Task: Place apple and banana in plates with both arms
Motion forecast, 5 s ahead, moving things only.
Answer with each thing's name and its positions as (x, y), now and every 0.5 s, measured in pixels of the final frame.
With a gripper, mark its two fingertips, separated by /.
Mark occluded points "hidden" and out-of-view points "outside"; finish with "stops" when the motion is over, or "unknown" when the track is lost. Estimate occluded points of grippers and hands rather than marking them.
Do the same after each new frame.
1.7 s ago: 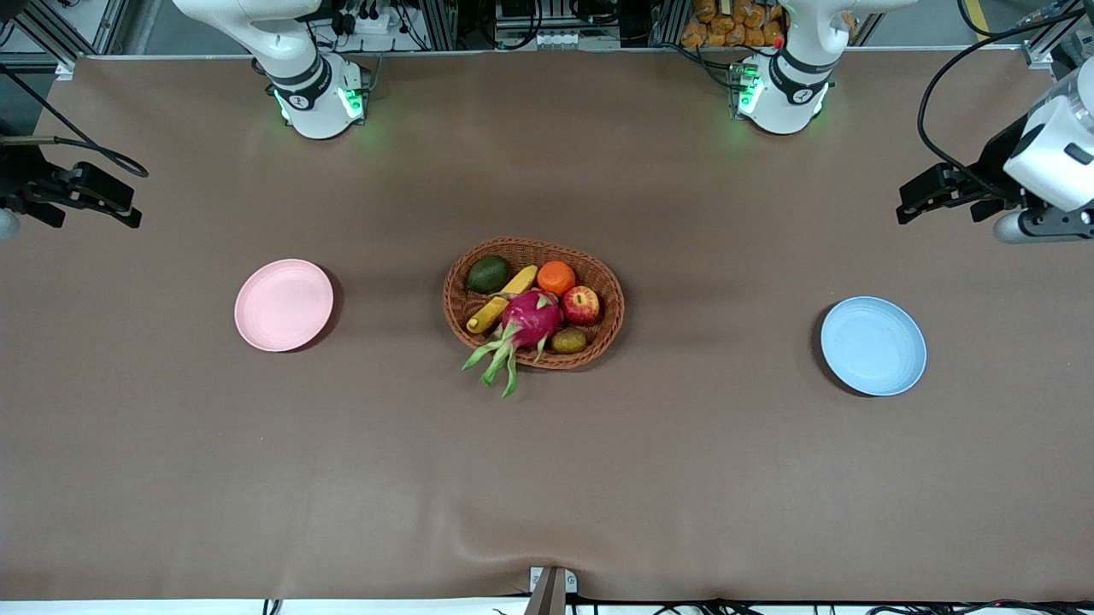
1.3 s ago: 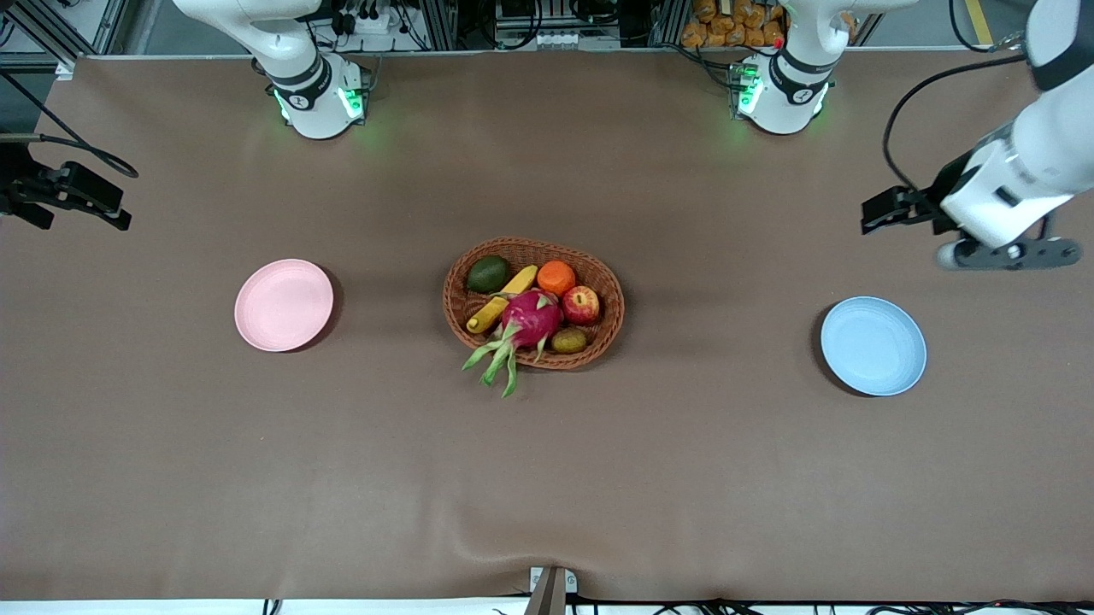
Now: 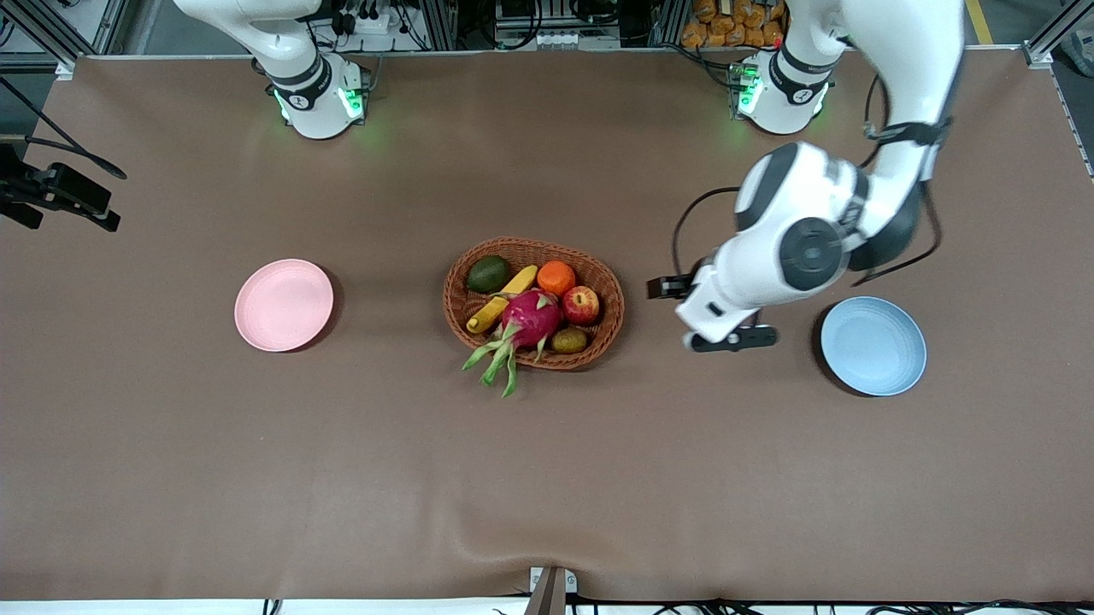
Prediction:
red apple: (581, 306) (581, 306) (581, 306) hidden hidden hidden hidden hidden hidden (696, 328) (760, 328)
robot's left gripper: (660, 293)/(712, 288) (601, 306)/(649, 302) (577, 308)/(624, 305) (565, 308)/(611, 306) (561, 309)/(607, 308) (560, 309)/(605, 307) (562, 307)/(600, 306) (569, 300)/(602, 300) (604, 305)/(640, 301) (669, 327)/(707, 323) (748, 330)/(786, 328)

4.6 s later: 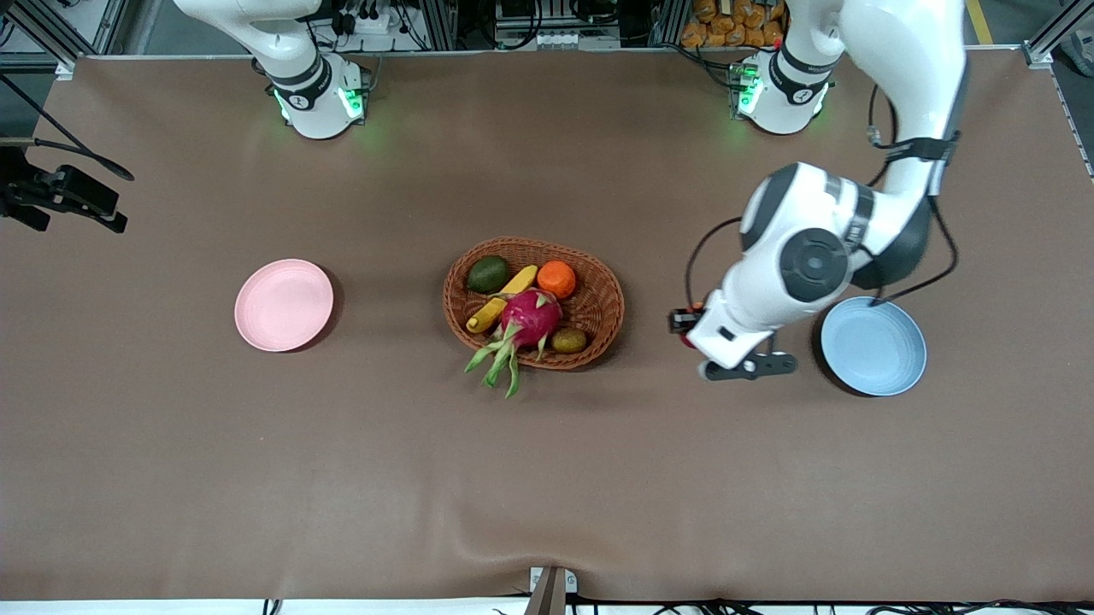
red apple: (696, 328) (771, 328) (821, 328) (859, 328) (870, 333) stops
robot's left gripper: (682, 329)/(720, 326) (756, 329)/(794, 328) (810, 330)/(846, 332) (854, 326)/(887, 331) (858, 333)/(891, 337) (869, 331)/(901, 336) (863, 332)/(900, 339) (866, 340)/(911, 348) (891, 347)/(942, 357) (889, 343)/(944, 354) (905, 326)/(967, 335)
robot's right gripper: (50, 224)/(121, 226) (50, 224)/(122, 226) (55, 225)/(127, 226) (63, 225)/(135, 225) (111, 236)/(179, 235) (213, 259)/(275, 266) (326, 293)/(376, 315) (417, 301)/(454, 332) (449, 303)/(480, 330) (451, 309)/(477, 332) (460, 317)/(473, 330)

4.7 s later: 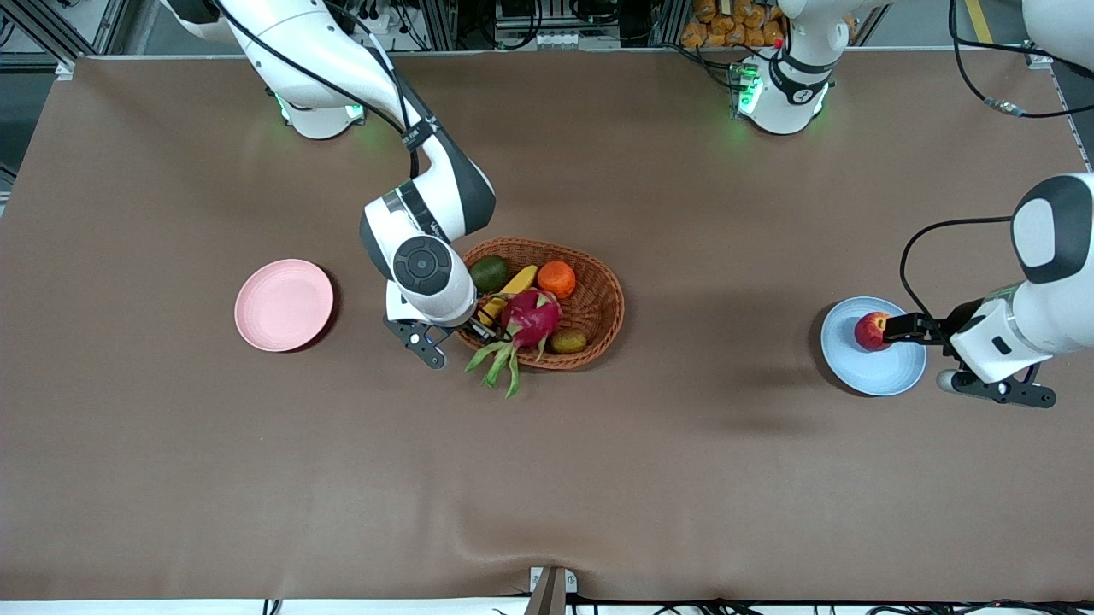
yellow banana: (503, 299) (503, 299) (503, 299) (511, 301) (489, 284) (402, 279) (298, 277) (275, 281) (287, 289) stops
robot's left gripper: (888, 339)/(944, 349) (918, 314)/(982, 322) (935, 227)/(1008, 228) (993, 184)/(1072, 185) (995, 172)/(1072, 171) (985, 175)/(1062, 173) (984, 175)/(1061, 174) stops
robot's right gripper: (455, 313)/(476, 332) (461, 318)/(473, 329) (469, 318)/(478, 326) (475, 322)/(481, 327) (455, 306)/(462, 311) (372, 311)/(380, 316) (259, 311)/(268, 314) (231, 316)/(239, 318) (259, 319)/(273, 322) (213, 308)/(264, 321) (134, 290)/(198, 296)

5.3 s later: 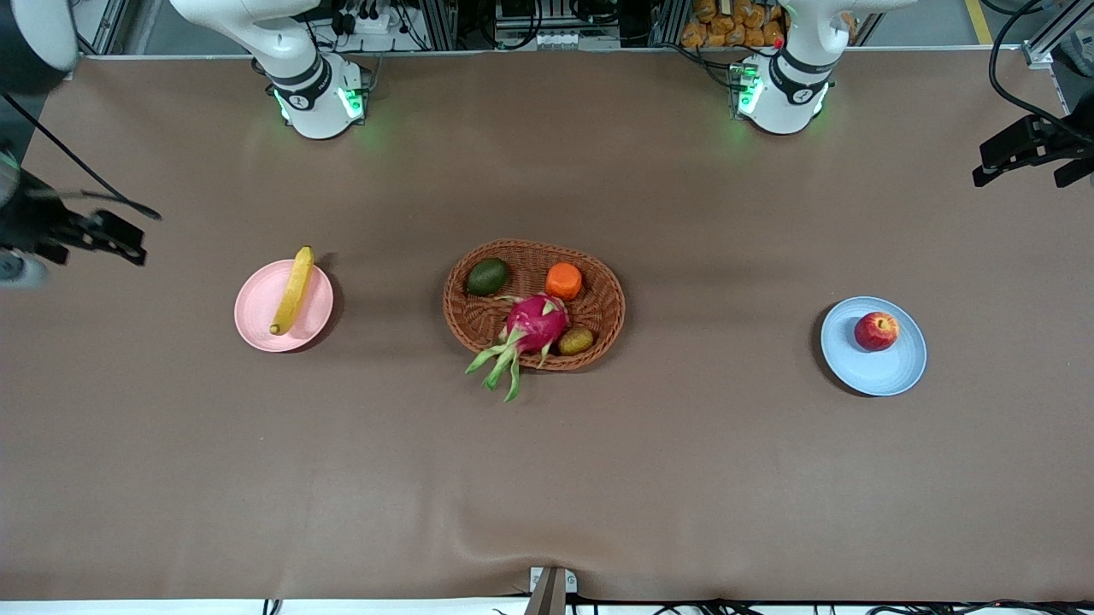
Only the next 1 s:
robot's right gripper: (71, 260)/(143, 261) (46, 219)/(118, 220) (55, 210)/(127, 208)

